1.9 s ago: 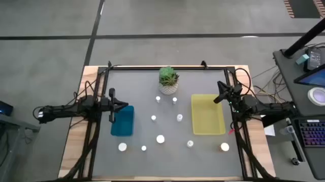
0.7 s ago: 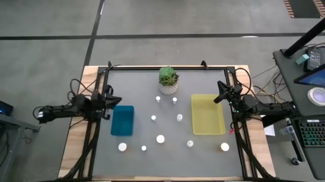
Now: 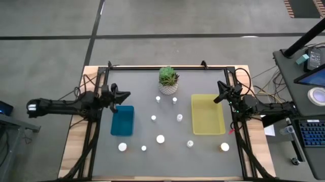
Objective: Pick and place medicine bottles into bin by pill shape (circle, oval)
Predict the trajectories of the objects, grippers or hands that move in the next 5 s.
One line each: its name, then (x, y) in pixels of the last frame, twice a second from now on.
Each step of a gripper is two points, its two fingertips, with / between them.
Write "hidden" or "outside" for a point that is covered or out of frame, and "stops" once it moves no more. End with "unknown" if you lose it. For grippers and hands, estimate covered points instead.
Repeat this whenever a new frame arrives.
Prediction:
robot's left gripper: (133, 94)/(133, 94) (149, 98)/(149, 98) (156, 107)/(156, 107) (159, 117)/(159, 117) (158, 117)/(158, 121) (156, 116)/(156, 122) (155, 115)/(155, 121) (154, 113)/(153, 122) (154, 115)/(154, 121) (154, 116)/(154, 119) (158, 115)/(157, 118)

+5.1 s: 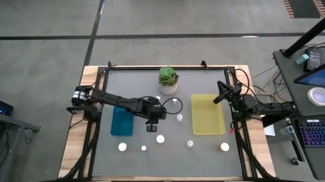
robot's left gripper: (158, 115)/(158, 118) (162, 117)/(162, 121) (163, 118)/(162, 121) (163, 117)/(162, 120) (159, 120)/(158, 123) (148, 121)/(148, 125) (129, 115)/(129, 118) (121, 110)/(122, 113) (124, 111)/(125, 114) stops
robot's right gripper: (217, 82)/(217, 82) (213, 85)/(214, 84) (204, 99)/(204, 98) (188, 110)/(188, 109) (175, 118)/(175, 117) (169, 119)/(169, 118) stops

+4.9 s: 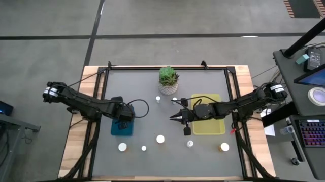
tall white medicine bottle: (179, 118) (179, 118) (179, 118) (179, 118) hidden hidden hidden hidden hidden (154, 130) (161, 110)
robot's left gripper: (124, 110)/(125, 116) (127, 108)/(127, 115) (153, 109)/(152, 116) (153, 100)/(153, 107) (147, 97)/(148, 104) stops
robot's right gripper: (169, 119)/(169, 118) (170, 120)/(170, 119) (174, 121)/(174, 120) (183, 118)/(183, 117) (182, 117)/(183, 116) (178, 118)/(183, 114) (177, 120)/(182, 115) (177, 118)/(179, 116) (170, 123)/(171, 119) (160, 130)/(158, 124) (171, 129)/(168, 124)

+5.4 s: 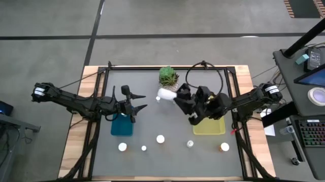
tall white medicine bottle: (168, 95) (165, 99) (163, 106) (160, 111) (156, 112) (154, 113) (153, 114) stops
robot's left gripper: (146, 97)/(147, 104) (146, 97)/(147, 104) (146, 97)/(147, 105) (149, 107)/(150, 114) (154, 111)/(155, 118) (156, 110)/(156, 117) (156, 111)/(156, 116) (156, 117)/(156, 122) (156, 115)/(156, 120) stops
robot's right gripper: (174, 97)/(172, 92) (164, 98)/(165, 94) (169, 109)/(172, 105) (159, 113)/(160, 108) (155, 115)/(156, 110) (152, 114)/(153, 109) (152, 115)/(154, 107) (160, 120)/(162, 110) (156, 122)/(157, 112) (153, 121)/(154, 111) (153, 120)/(154, 113)

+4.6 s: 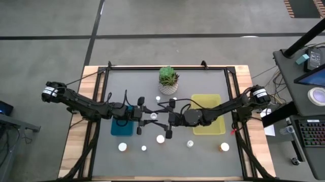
tall white medicine bottle: (153, 116) (153, 116) (153, 116) (157, 115) (160, 115) (160, 115) (160, 115) (149, 116) (136, 117) (127, 119) (127, 119)
robot's left gripper: (158, 114)/(158, 119) (158, 114)/(158, 119) (158, 113)/(158, 120) (155, 111)/(154, 121) (159, 110)/(160, 120) (161, 112)/(161, 119) (161, 113)/(161, 118) (153, 112)/(154, 116) (129, 116)/(129, 119) stops
robot's right gripper: (152, 121)/(154, 111) (153, 119)/(154, 113) (153, 119)/(154, 114) (157, 119)/(158, 114) (159, 117)/(160, 112) (159, 117)/(160, 112) (159, 117)/(160, 112) (165, 116)/(167, 108) (170, 114)/(172, 106) stops

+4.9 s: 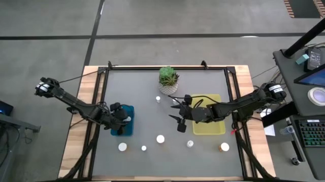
robot's left gripper: (129, 117)/(130, 121) (128, 115)/(129, 121) (129, 115)/(131, 121) (139, 112)/(139, 120) (142, 104)/(143, 112) (142, 101)/(143, 109) stops
robot's right gripper: (169, 115)/(171, 107) (169, 115)/(171, 107) (169, 115)/(171, 107) (169, 114)/(171, 107) (168, 115)/(170, 109) (170, 127)/(171, 121) (168, 133)/(169, 126) (166, 137)/(166, 130) (163, 141)/(163, 129) (159, 144)/(160, 132) (159, 143)/(160, 135)

